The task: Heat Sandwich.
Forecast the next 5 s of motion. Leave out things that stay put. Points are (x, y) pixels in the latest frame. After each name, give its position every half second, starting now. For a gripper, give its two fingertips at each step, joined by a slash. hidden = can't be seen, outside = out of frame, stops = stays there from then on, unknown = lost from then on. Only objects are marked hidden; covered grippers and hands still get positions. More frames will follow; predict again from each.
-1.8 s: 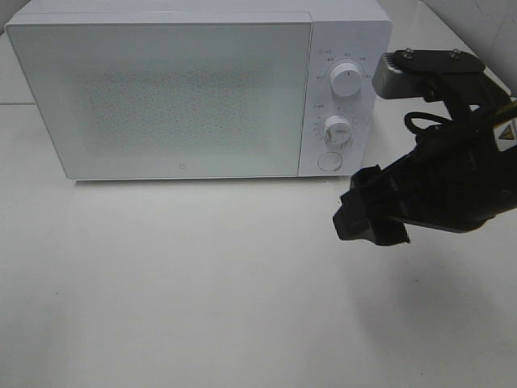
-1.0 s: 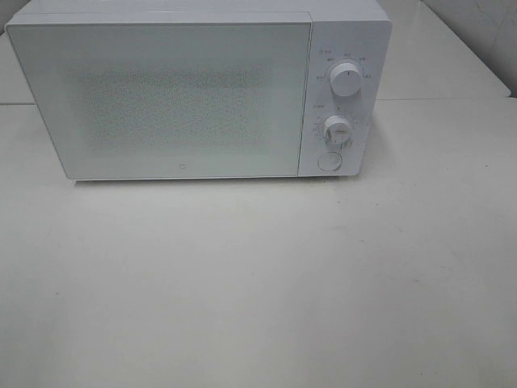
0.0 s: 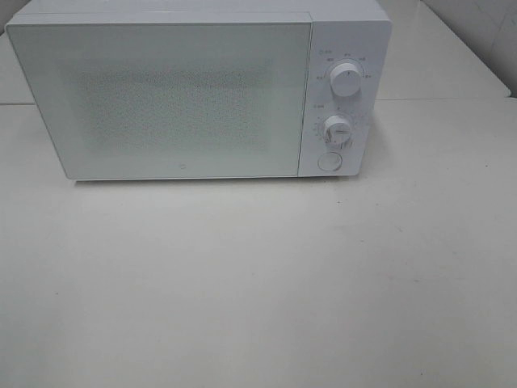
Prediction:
black gripper: outside outside outside outside outside (488, 87)/(491, 81) (453, 133)/(456, 126) (408, 182)/(412, 175) (382, 189)/(387, 183) (357, 196)/(362, 191) (365, 197)/(367, 189)

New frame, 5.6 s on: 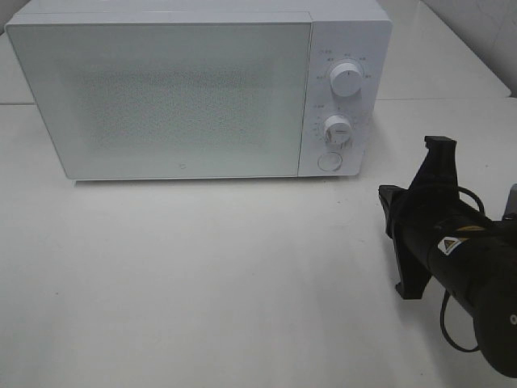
white microwave door: (170, 100) (170, 100) (170, 100) (170, 100) (170, 100) (170, 100) (167, 106) (144, 139) (97, 174) (79, 184) (79, 185)
black gripper: (384, 197)/(383, 190) (371, 203)/(370, 196) (334, 194)/(334, 188) (332, 184)/(331, 178) (329, 173)/(329, 168) (327, 165)/(327, 160) (328, 164)/(328, 159) (326, 162)/(326, 158) (326, 162)/(326, 158) (327, 164)/(327, 159) (328, 169)/(328, 164)

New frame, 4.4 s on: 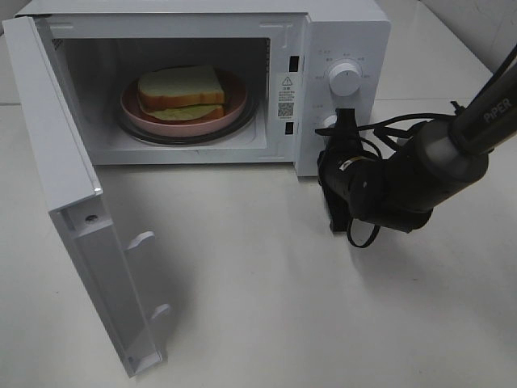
black gripper: (326, 162)/(326, 158) (328, 168)/(328, 163) (329, 174)/(329, 168) (330, 179)/(330, 174) (327, 211)/(326, 207) (322, 213)/(319, 207) (331, 225)/(326, 218) (339, 227)/(331, 223) (345, 218)/(331, 217) (352, 208)/(332, 212) (329, 189)/(306, 198)

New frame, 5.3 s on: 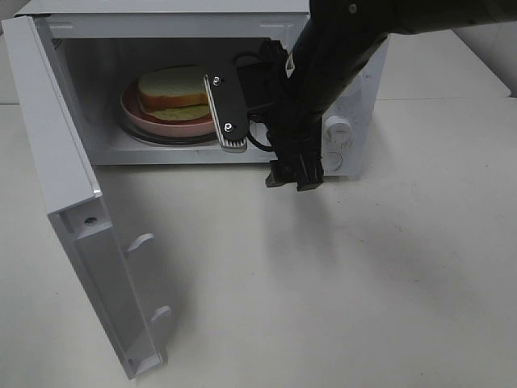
pink plate: (184, 103) (184, 103) (184, 103) (184, 103) (184, 104) (185, 106) (186, 108) (195, 105) (196, 106) (189, 107) (193, 113)
sandwich: (182, 93) (182, 93) (182, 93) (182, 93) (182, 93) (182, 95) (183, 97) (192, 95) (194, 95) (189, 94) (191, 100)
black gripper: (289, 170)/(268, 181) (252, 154)/(236, 168) (232, 136)/(218, 158) (219, 121)/(206, 146) (214, 123)/(205, 147) (210, 127)/(205, 144) (206, 132)/(205, 141) (216, 128)/(216, 137) (223, 128)/(223, 137) (225, 128)/(226, 137) (233, 136)/(234, 145)

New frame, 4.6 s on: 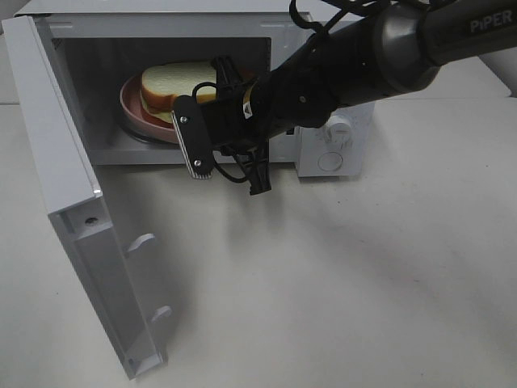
pink plate: (187, 108) (195, 114) (203, 126) (223, 141) (276, 158) (355, 179) (433, 182) (503, 173) (515, 170) (515, 169) (515, 186)
sandwich: (187, 94) (192, 102) (199, 113) (221, 128) (278, 143) (359, 162) (435, 164) (503, 155) hidden hidden hidden
black gripper: (225, 128)/(226, 137) (235, 138)/(236, 147) (245, 153)/(247, 162) (268, 173)/(270, 183) (323, 202)/(328, 213) (397, 231)/(405, 246) (458, 235)/(464, 251) (507, 224)/(508, 237) (512, 217)/(512, 229) (505, 211)/(506, 221) (505, 222)/(506, 231)

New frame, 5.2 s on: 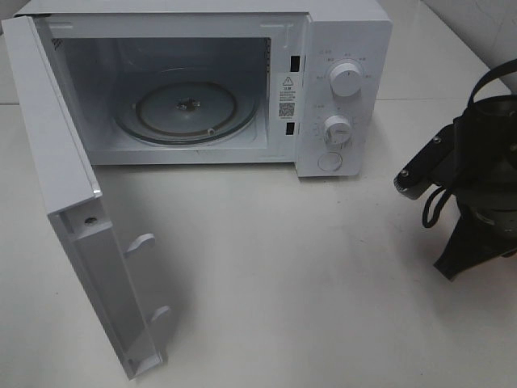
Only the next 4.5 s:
pink plate: (515, 198) (515, 230) (515, 236) stops
black gripper: (507, 230)/(507, 240) (512, 255)/(507, 265) (502, 253)/(490, 267) (501, 251)/(478, 267) (490, 241)/(460, 258) (479, 212)/(458, 224) (485, 195)/(466, 200) (515, 204)/(510, 197) outside outside

